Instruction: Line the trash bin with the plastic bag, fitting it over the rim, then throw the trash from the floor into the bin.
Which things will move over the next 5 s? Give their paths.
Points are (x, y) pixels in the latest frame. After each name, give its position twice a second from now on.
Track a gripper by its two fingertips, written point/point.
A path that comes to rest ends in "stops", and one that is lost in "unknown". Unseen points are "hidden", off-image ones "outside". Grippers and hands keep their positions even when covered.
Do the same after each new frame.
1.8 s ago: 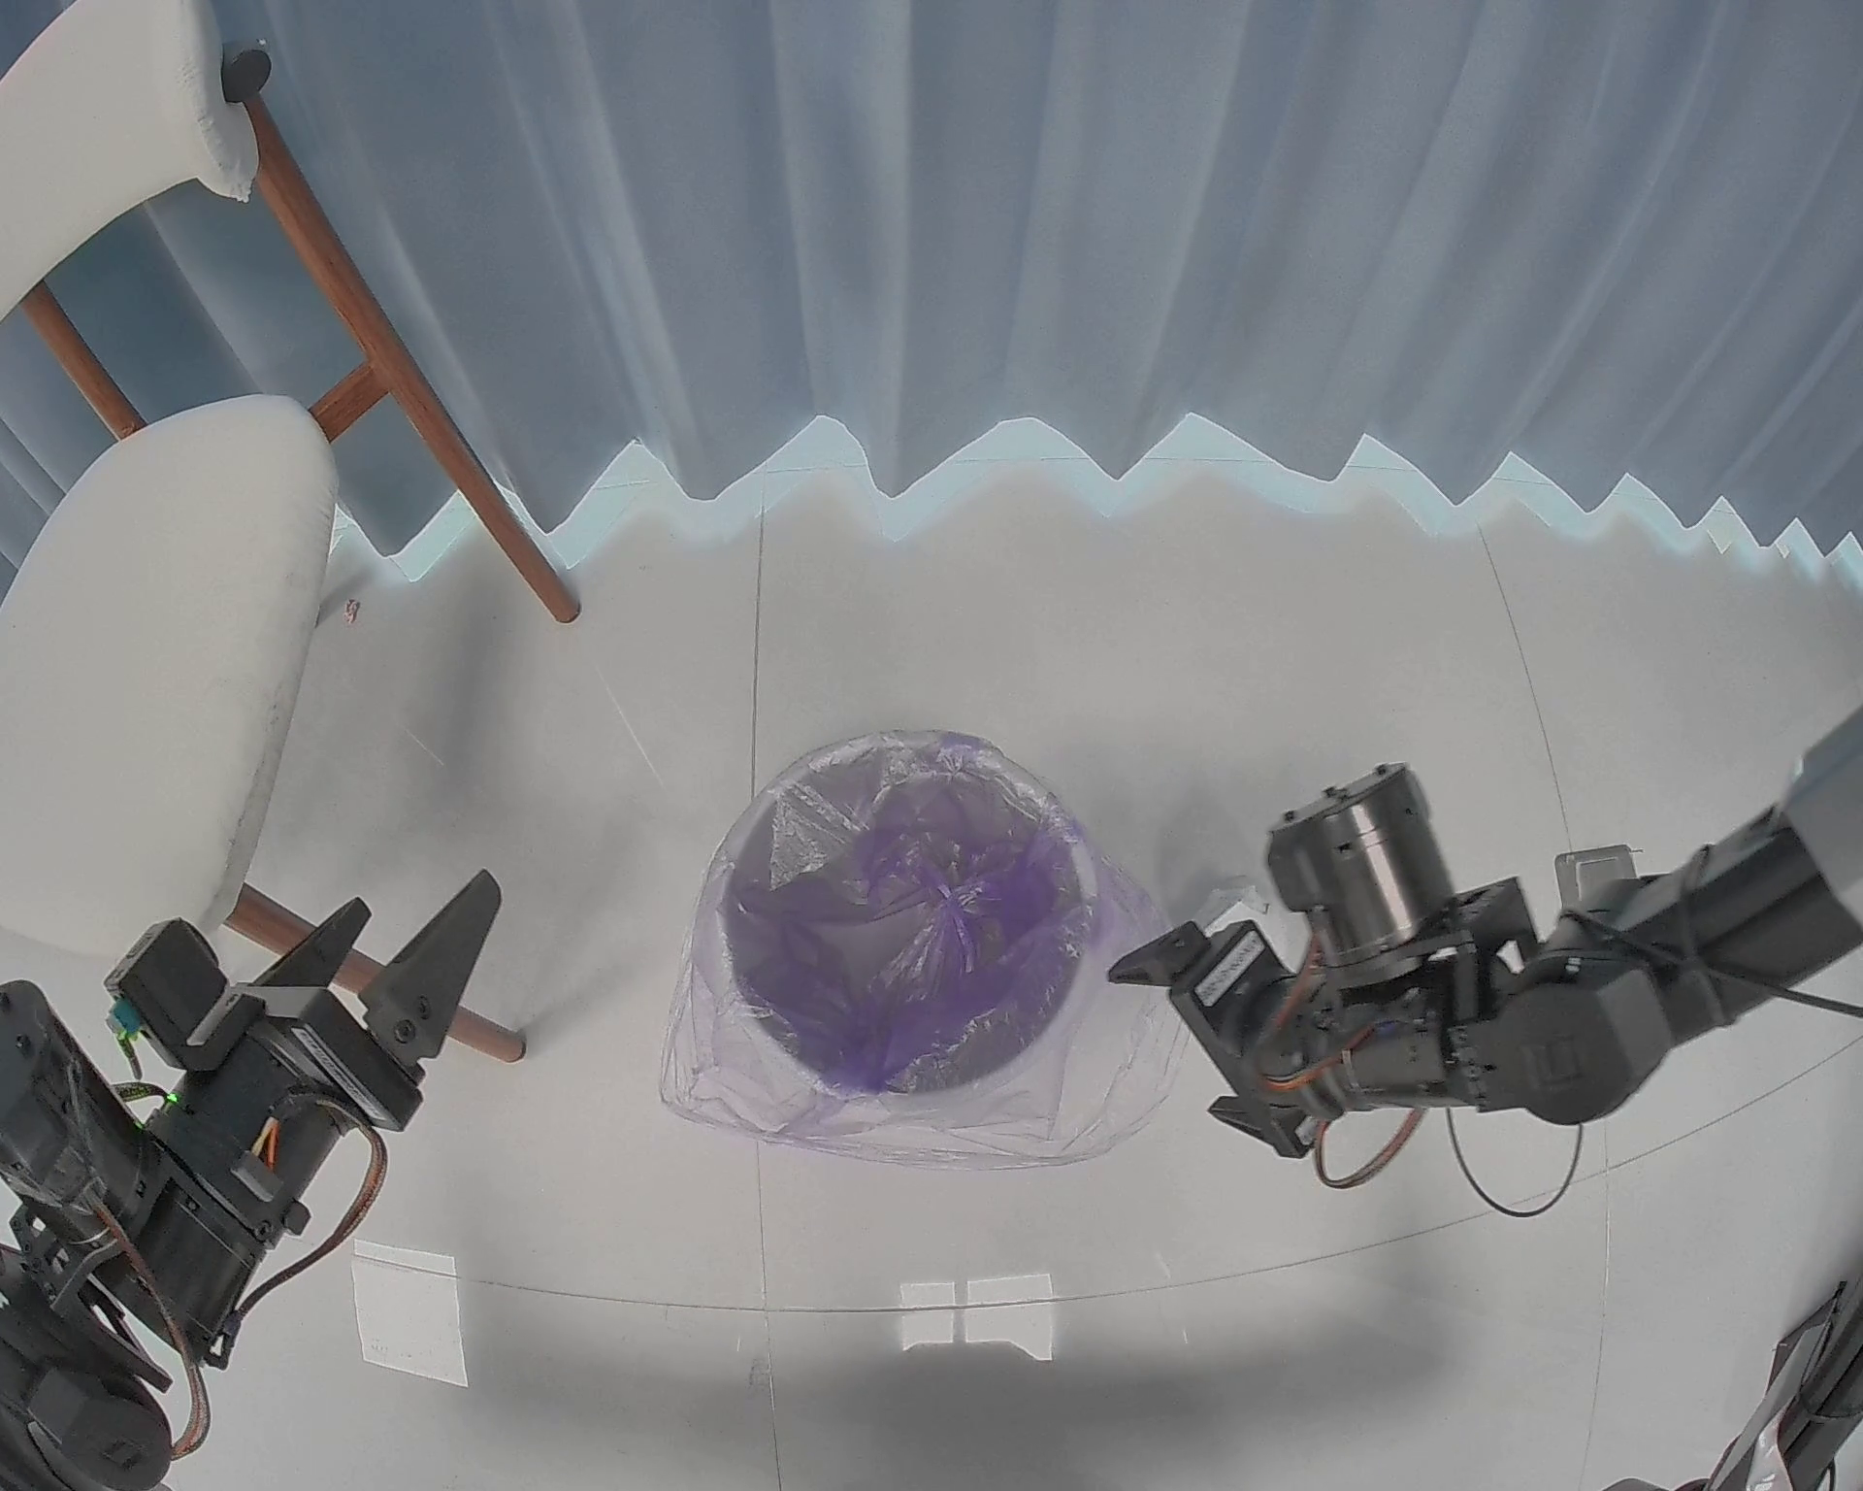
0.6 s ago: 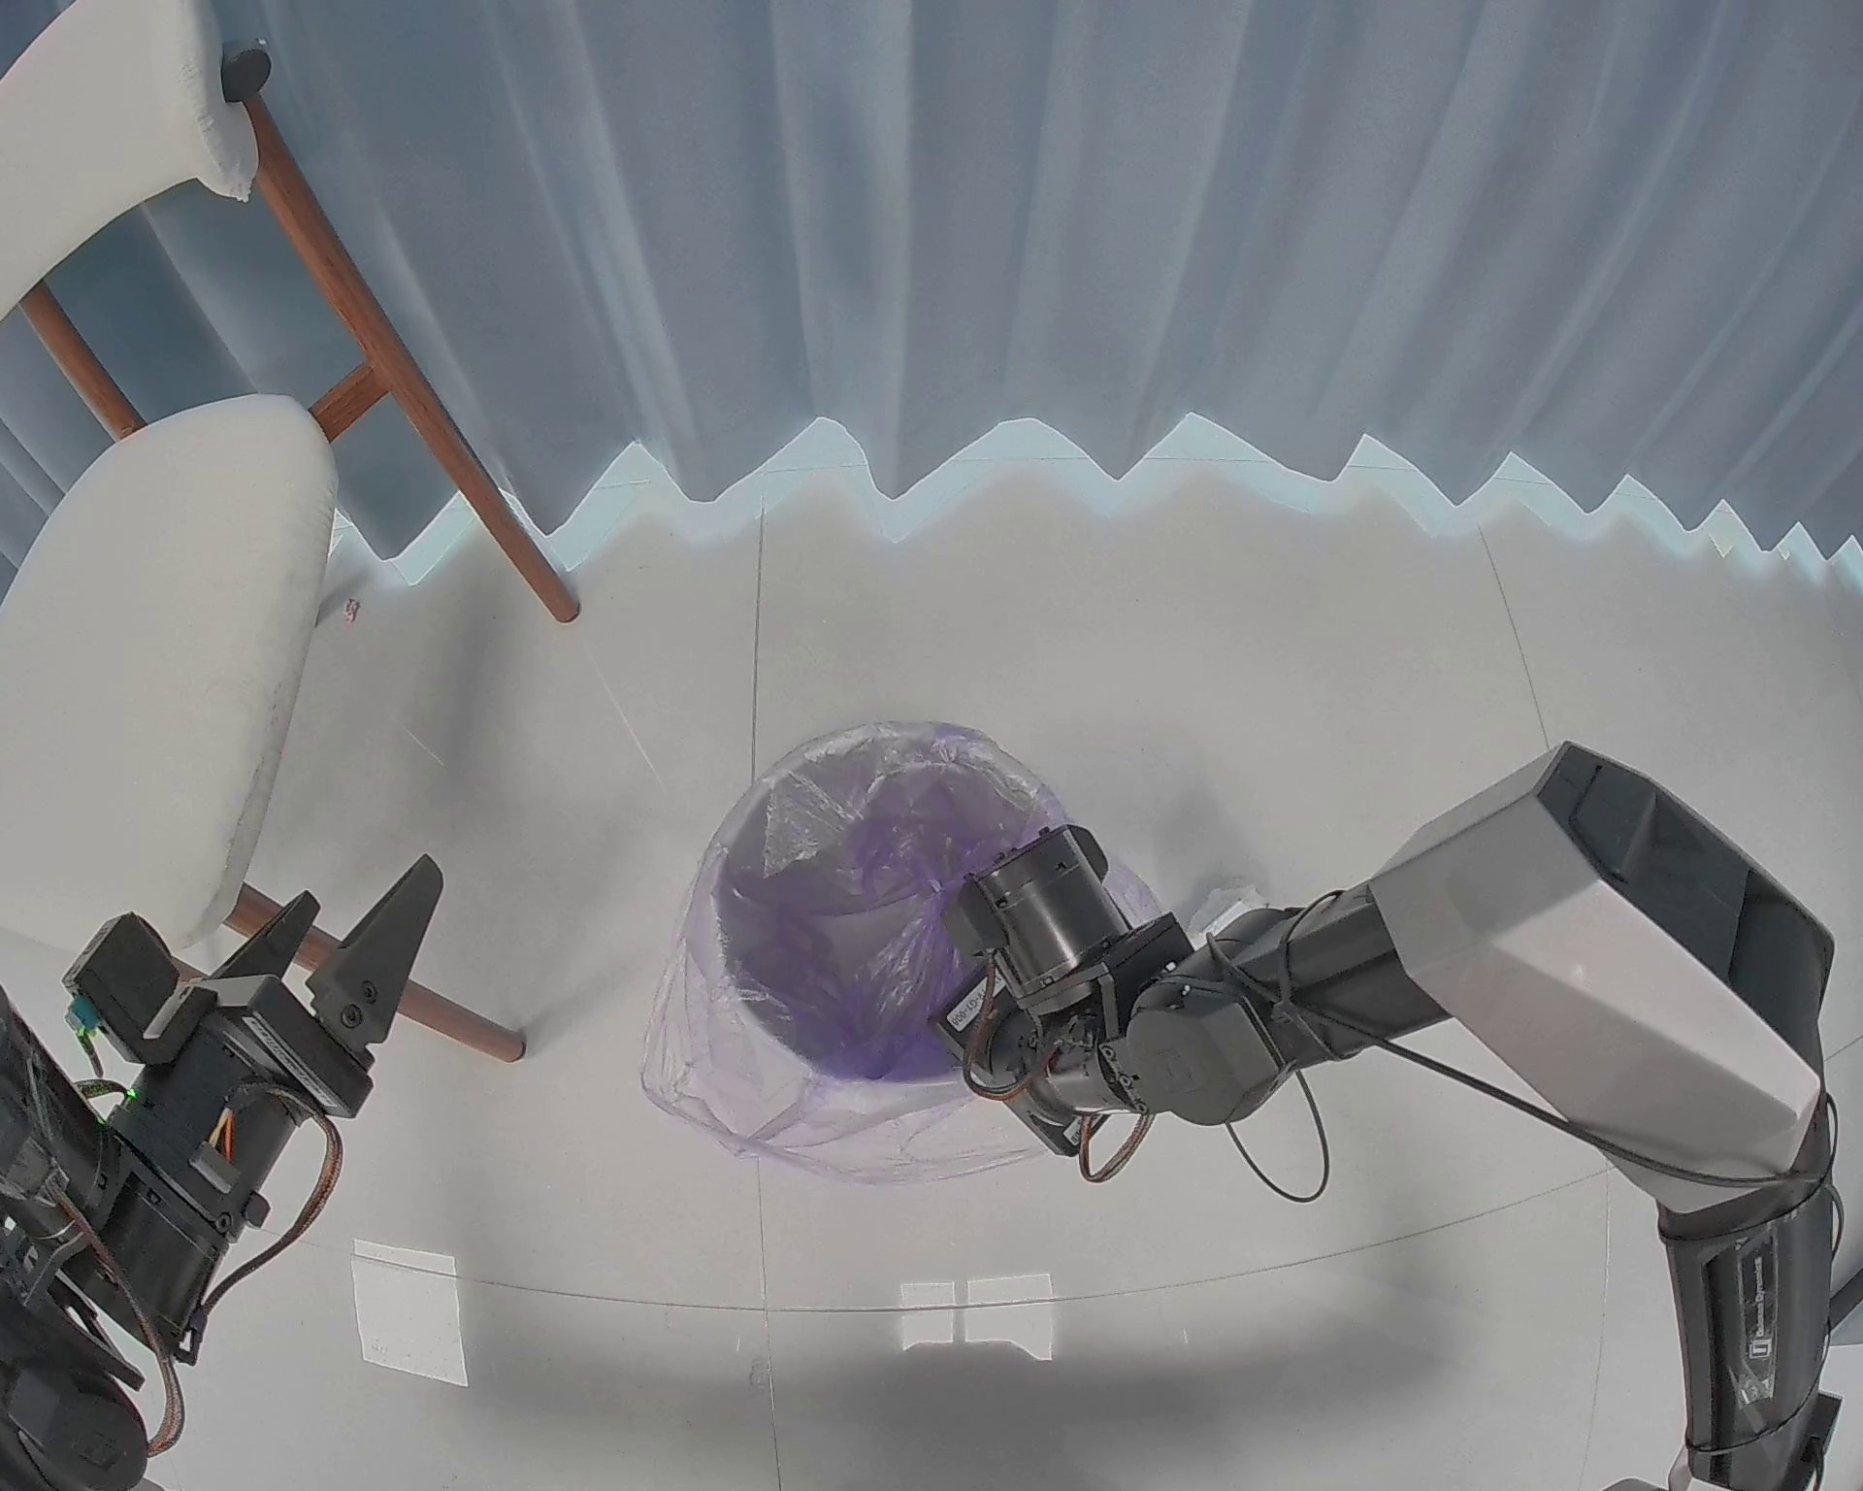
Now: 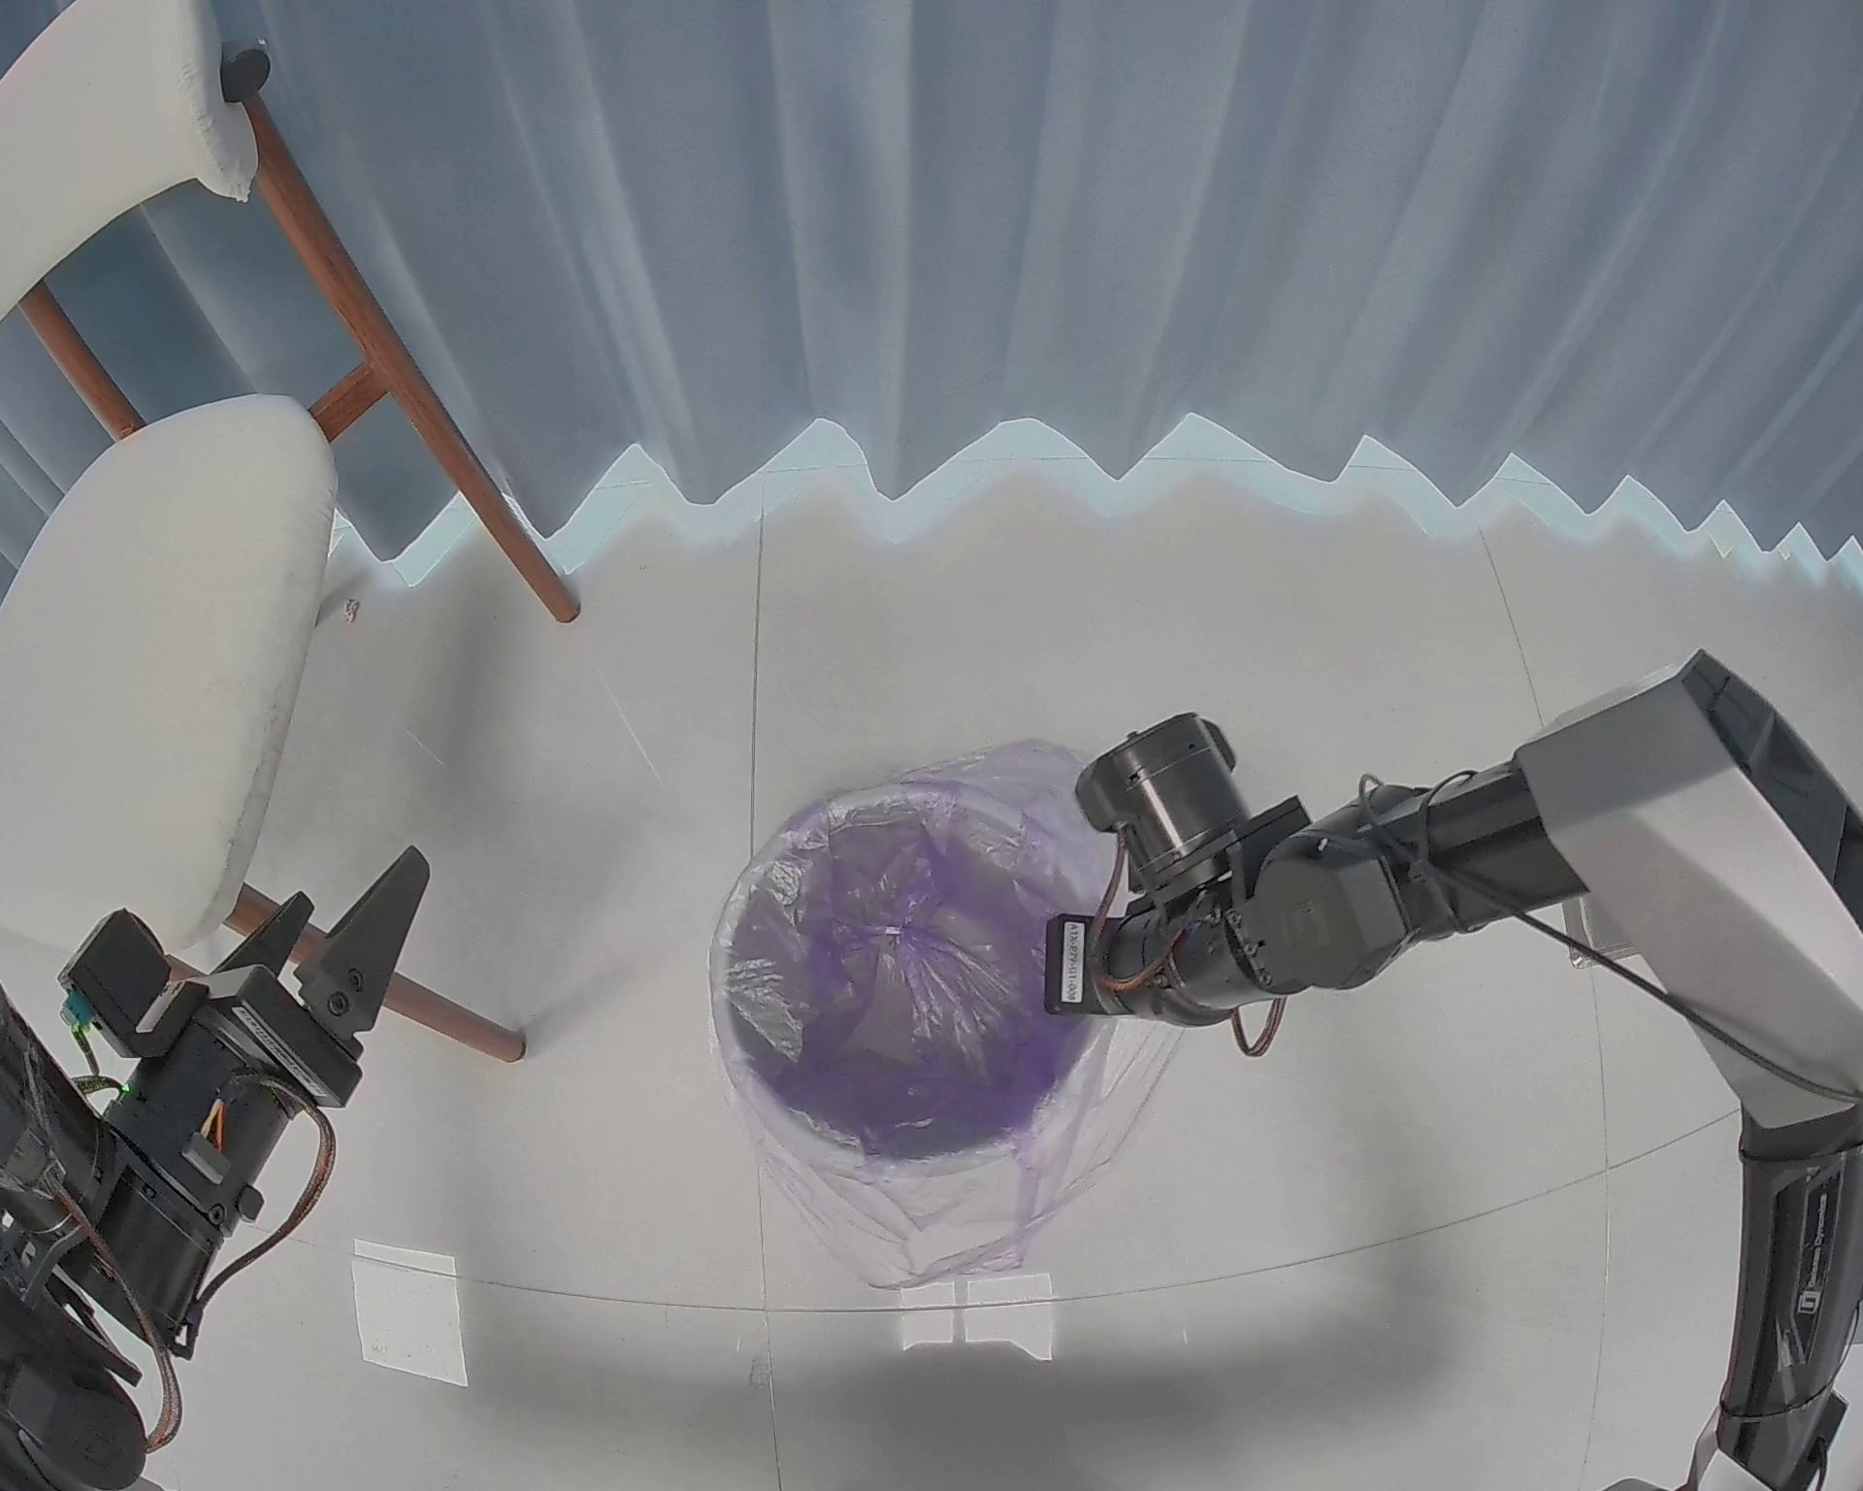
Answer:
round trash bin: (911, 978) (929, 938) (936, 916) (943, 894) stops
purple plastic bag: (937, 1002) (955, 949) (964, 939) (972, 929) (972, 929) (972, 929) (972, 929) (969, 925) stops
robot's left gripper: (305, 902)/(414, 865) (352, 964)/(449, 912) (384, 1023)/(488, 973) (479, 1047)/(587, 1006) (580, 989)/(690, 971) (633, 989)/(720, 951) (664, 979)/(751, 943) (674, 932)/(760, 892) (646, 951)/(738, 907) (632, 978)/(723, 933) (600, 997)/(700, 953)
robot's right gripper: (1077, 989)/(1096, 990) (1085, 918)/(1115, 913) (1006, 880)/(1136, 867) (1150, 760)/(1272, 797) (1266, 710)/(1366, 788) (1285, 732)/(1385, 810) (1292, 726)/(1393, 805) (1295, 748)/(1395, 826) (1303, 774)/(1403, 850) (1310, 807)/(1409, 880) (1318, 921)/(1421, 984)

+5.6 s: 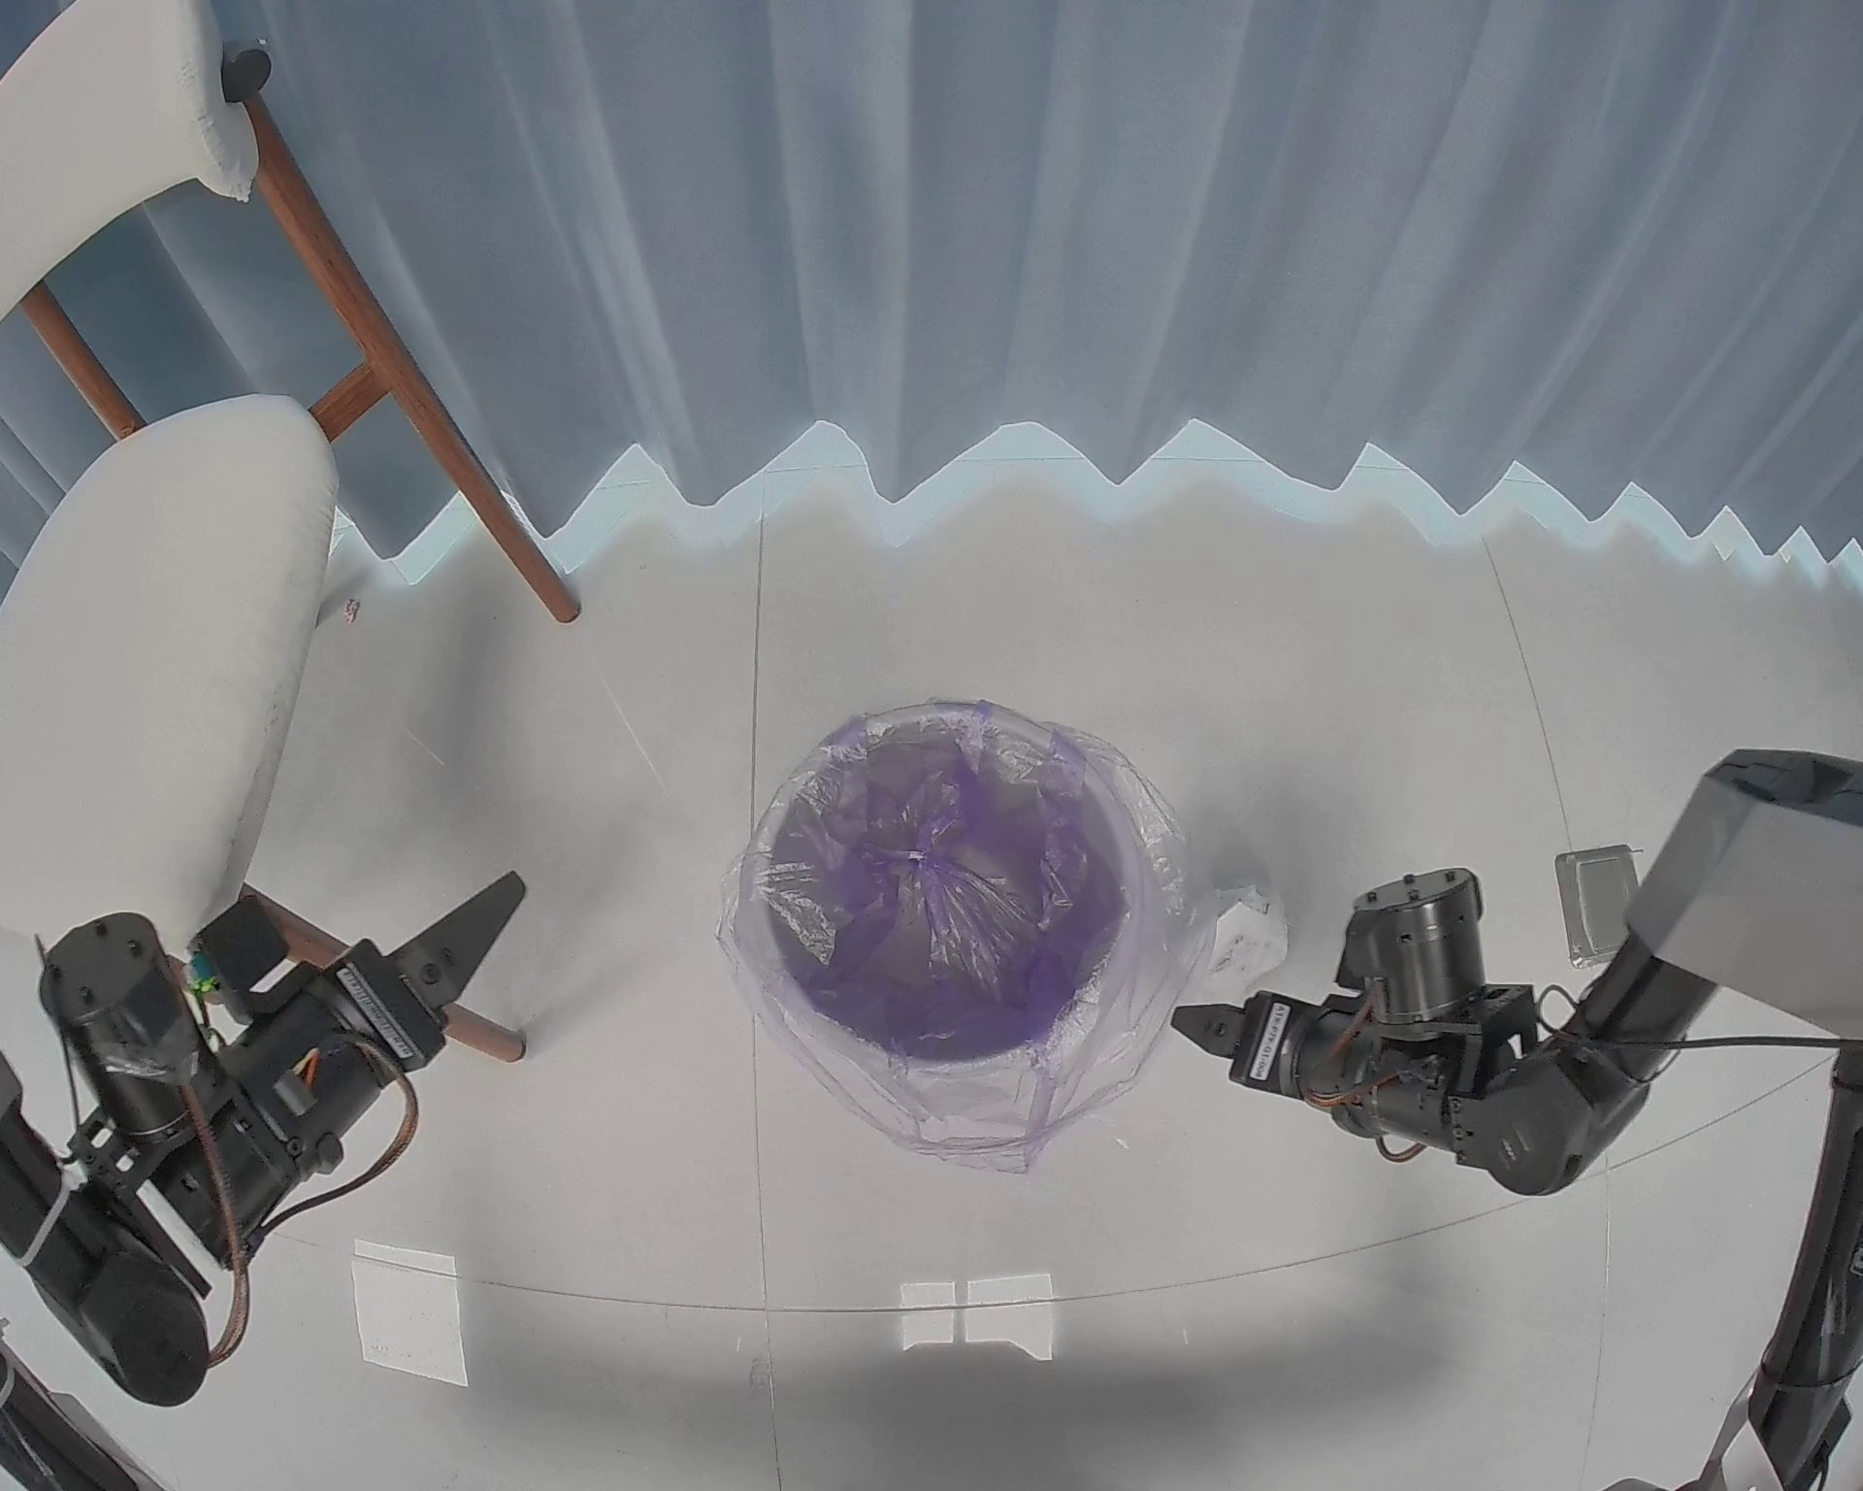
robot's left gripper: (428, 942)/(515, 888) (297, 911)/(377, 853) (241, 895)/(319, 837) (193, 915)/(262, 858) (104, 980)/(153, 945) (116, 1241)/(229, 1291) (61, 1247)/(174, 1282) stops
robot's right gripper: (1186, 1021)/(1301, 1052) (1121, 1026)/(1239, 1039) (1126, 1034)/(1240, 1057) (1185, 1049)/(1311, 1093) (1152, 1147)/(1290, 1182) (1043, 1094)/(1179, 1133) (1001, 1096)/(1132, 1126) (1015, 1149)/(1146, 1162) (972, 1114)/(1116, 1143) (1019, 949)/(1151, 1053) (1020, 942)/(1099, 1080)

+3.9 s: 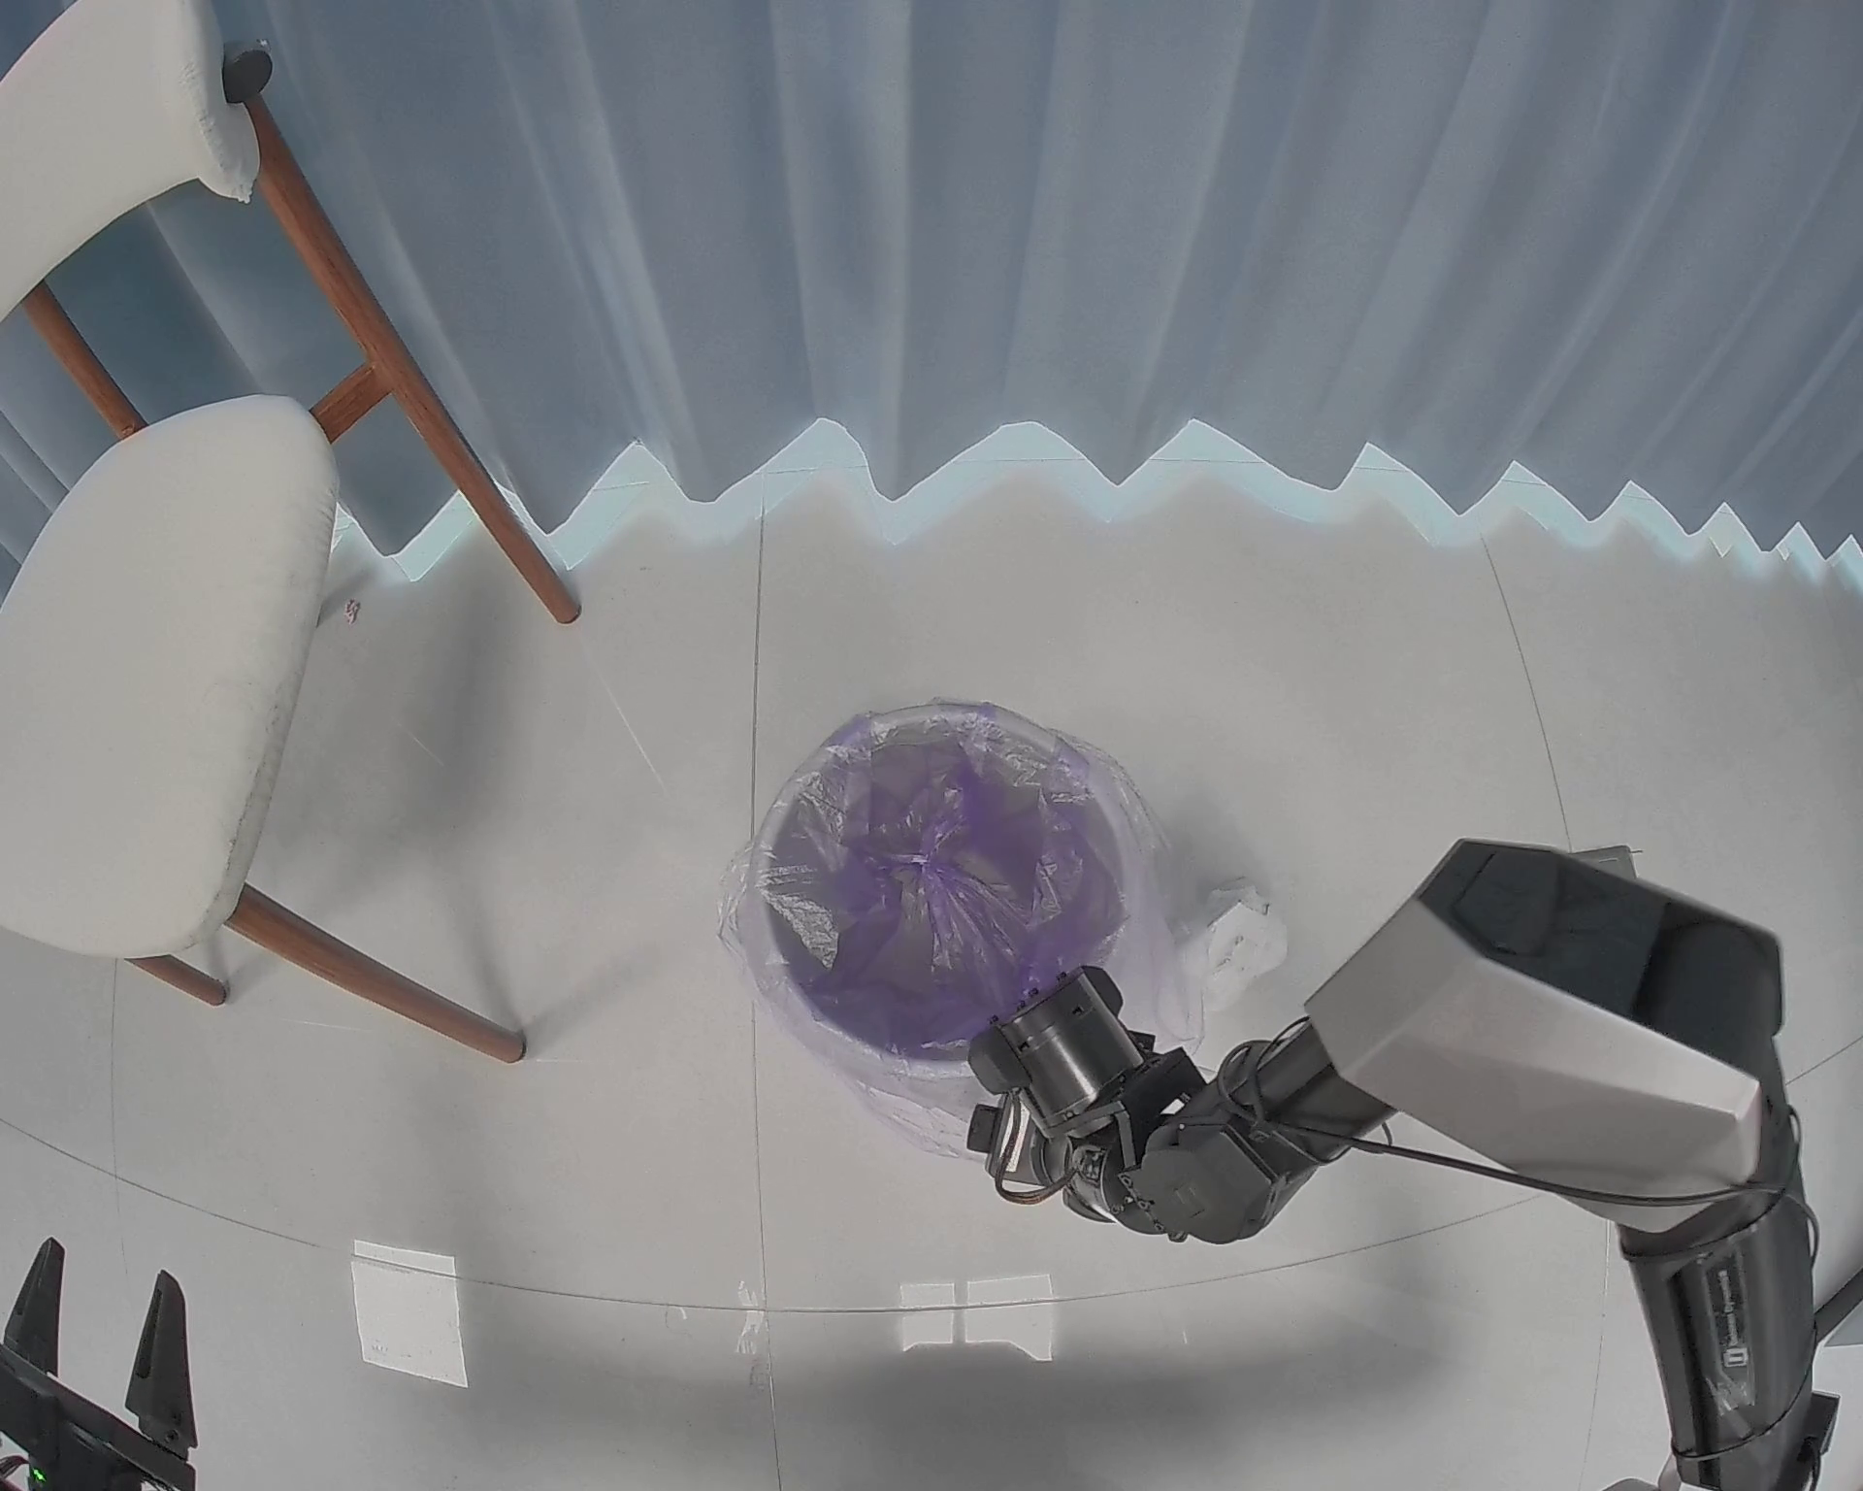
round trash bin: (943, 894) (943, 894) (943, 894) (943, 894) (952, 892) (969, 925) (997, 1010) (1025, 1095) (1029, 1114) stops
purple plastic bag: (952, 920) (951, 922) (950, 924) (949, 926) (956, 921) (963, 943) (971, 1006) (978, 1069) (999, 1081) (1002, 1095) (998, 1098)
robot's right gripper: (988, 1123)/(1125, 1146) (995, 991)/(1143, 1071) (1031, 934)/(1115, 1073) (999, 986)/(1074, 1113) (1035, 1040)/(1045, 1056) (1097, 995)/(1114, 1003) (1092, 947)/(1109, 942) (1091, 959)/(1098, 942) (1045, 948)/(1050, 930) (989, 1025)/(1016, 937) (981, 951)/(1046, 833)

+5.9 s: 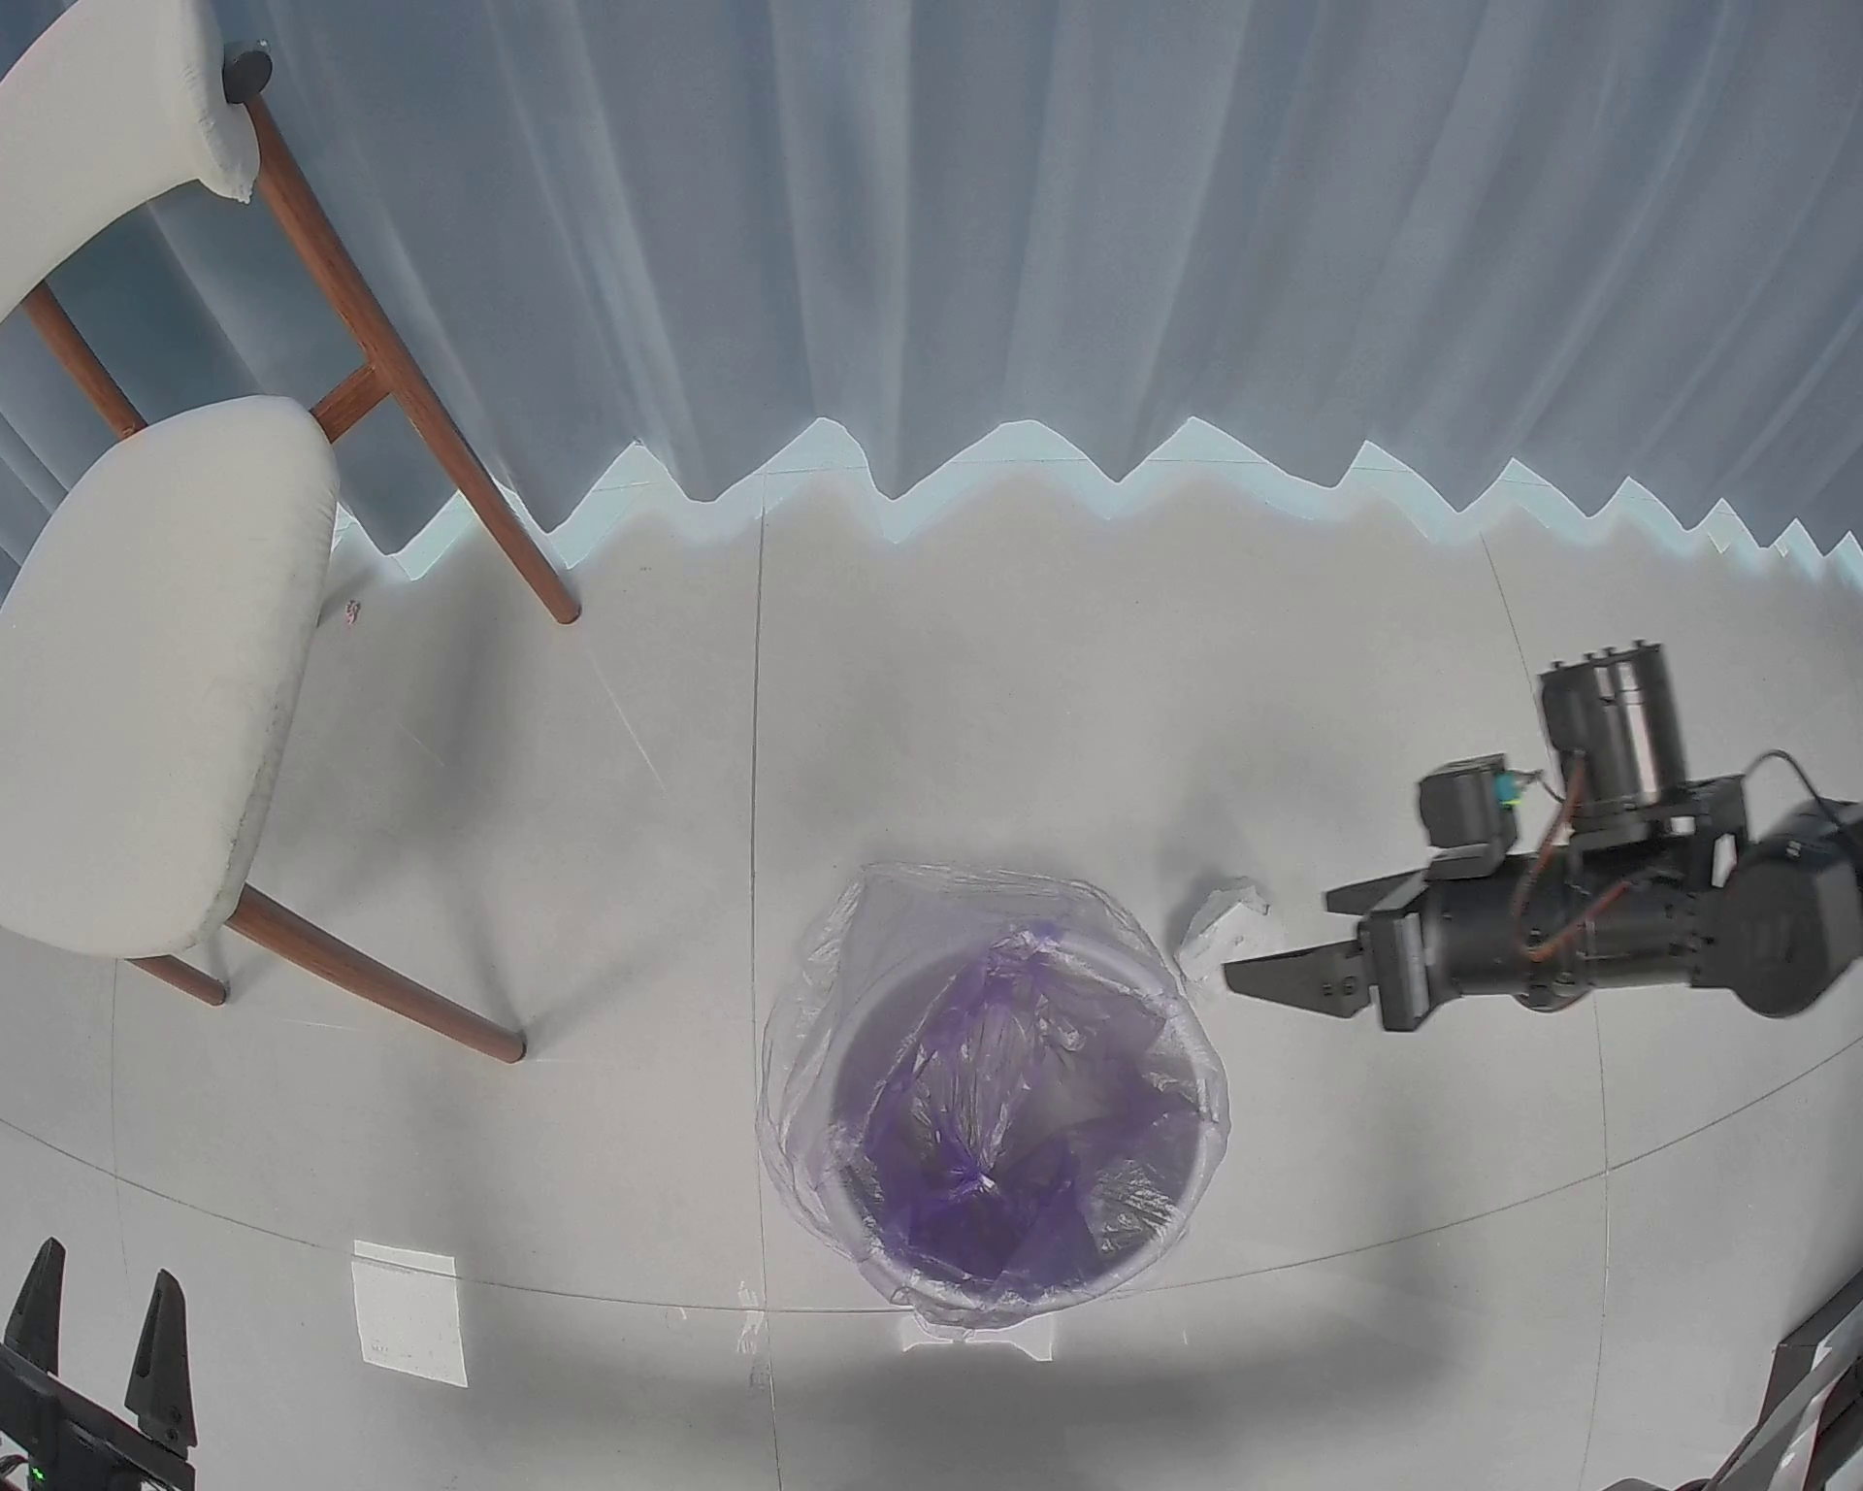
round trash bin: (1022, 1121) (1022, 1121) (1013, 1016) (1013, 987) (1013, 981) (1013, 981) (1013, 981) (1013, 981) (1018, 979) stops
purple plastic bag: (996, 1089) (996, 1089) (987, 996) (987, 972) (987, 967) (987, 967) (987, 967) (987, 967) (991, 965) stops
crumpled white paper: (1231, 941) (1231, 941) (1223, 865) (1223, 843) stops
robot's left gripper: (59, 1245)/(169, 1281) (61, 1247)/(168, 1280) (66, 1245)/(170, 1280) (37, 1075)/(106, 1161) (520, 1167)/(614, 1210) (648, 1262)/(766, 1291) (680, 1190)/(794, 1227) (701, 1151)/(817, 1175) (739, 1079)/(854, 1093) (776, 1117)/(884, 1138) (747, 1089)/(863, 1103)
robot's right gripper: (1238, 979)/(1337, 912) (1648, 920)/(1736, 953) (1773, 1000)/(1838, 1024) (1706, 900)/(1770, 964) (1599, 865)/(1669, 950) (1545, 922)/(1621, 1003) (1540, 951)/(1617, 1028) (1540, 963)/(1616, 1041) (1539, 969)/(1614, 1048) (1535, 980)/(1610, 1059) (1534, 989)/(1609, 1067)

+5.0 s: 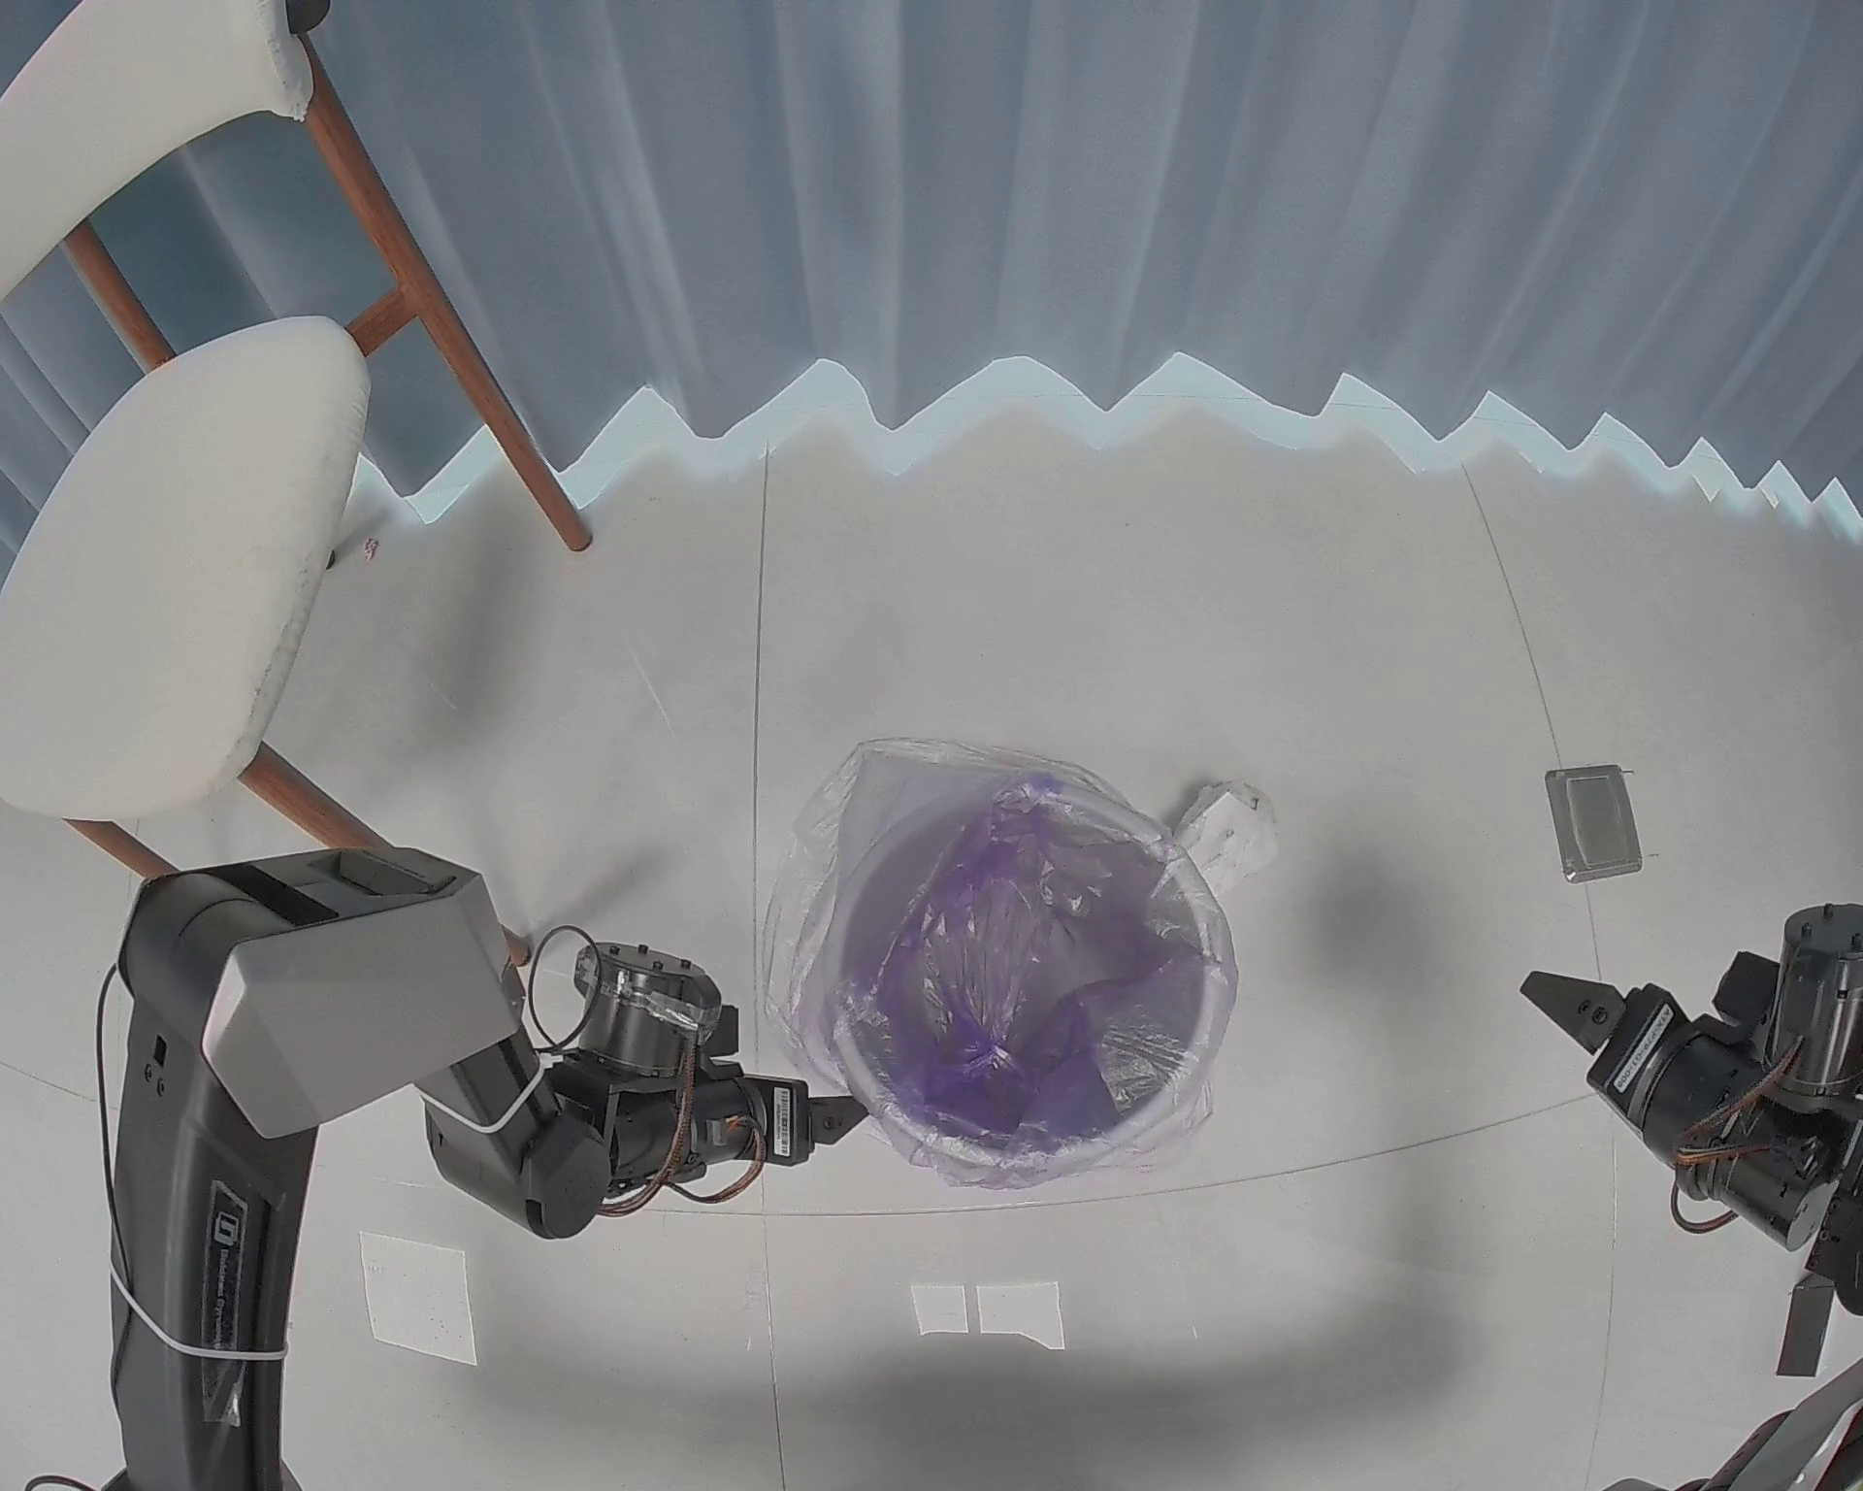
round trash bin: (1030, 973) (1025, 973) (1026, 979) (1030, 1011) (1036, 1080) (1038, 1095) (1018, 1096) (983, 1078) (926, 1019) (882, 970) (882, 970)
purple plastic bag: (1001, 961) (1007, 964) (1007, 969) (1009, 997) (1010, 1054) (1012, 1067) (1001, 1070) (972, 1056) (917, 1008) (876, 967) (876, 967)
crumpled white paper: (1223, 839) (1223, 839) (1223, 843) (1224, 866) (1228, 911) (1230, 926) (1231, 932) (1231, 932) hidden hidden hidden
robot's left gripper: (747, 1089)/(863, 1103) (699, 1137)/(819, 1159) (684, 1116)/(809, 1135) (544, 1018)/(681, 1027) (288, 907)/(410, 899) (172, 932)/(281, 923) (133, 850)/(234, 826) (110, 799)/(210, 760) (113, 799)/(214, 760) (103, 801)/(204, 760) (87, 798)/(187, 752)
robot's right gripper: (1534, 989)/(1609, 1067) (1533, 1003)/(1609, 1080) (1531, 1026)/(1607, 1101) (1530, 1043)/(1608, 1115) (1503, 1035)/(1596, 1087) (1411, 1075)/(1519, 1068) (1241, 1156)/(1352, 1114) (1133, 1210)/(1242, 1157) (1075, 1074)/(1185, 1033) (1107, 986)/(1217, 957) (1211, 906)/(1319, 895)

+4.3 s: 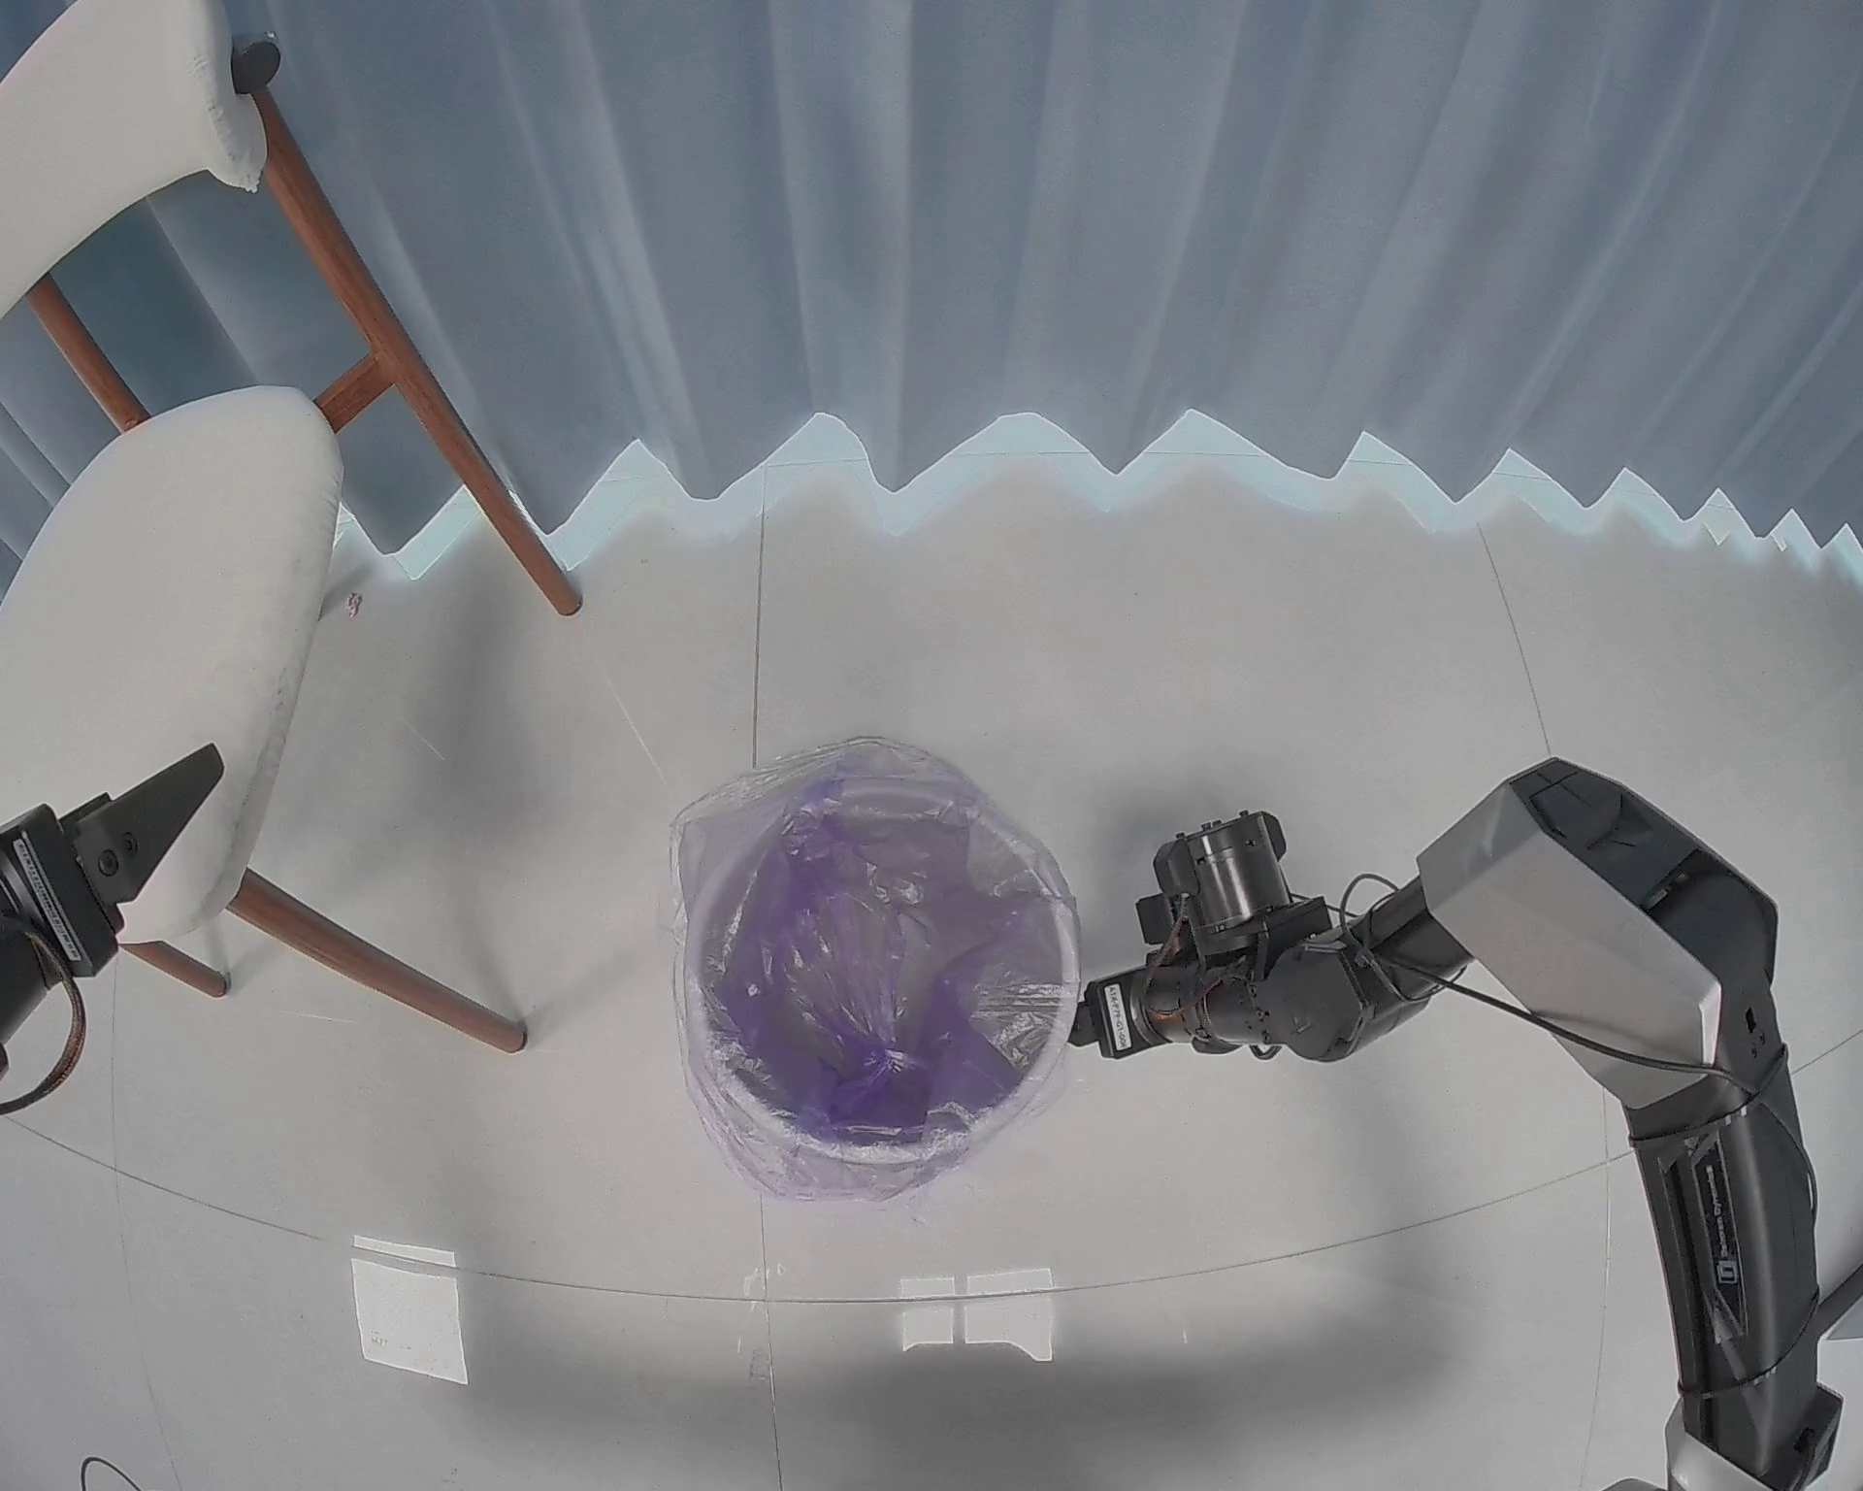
crumpled white paper: hidden hidden hidden (1241, 947) (1333, 933) (1425, 920) (1442, 885) (1232, 799) (991, 800) (922, 905) (867, 991)
robot's left gripper: (108, 800)/(209, 760) (92, 798)/(192, 754) (80, 798)/(179, 750) (71, 803)/(168, 753) (32, 789)/(122, 739) outside/(66, 845) (96, 1201)/(212, 1303) (61, 1233)/(191, 1297) (13, 1233)/(129, 1257) (64, 1236)/(197, 1304) (55, 1233)/(185, 1293)
robot's right gripper: (1055, 1016)/(1165, 982) (1201, 905)/(1310, 892) (1181, 916)/(1287, 904) (1210, 932)/(1233, 930) (1282, 862)/(1296, 864) (1414, 891)/(1430, 894) (1473, 879)/(1489, 878) (1208, 821)/(1227, 816) (903, 816)/(923, 810) (852, 883)/(873, 877) (827, 843)/(985, 814)

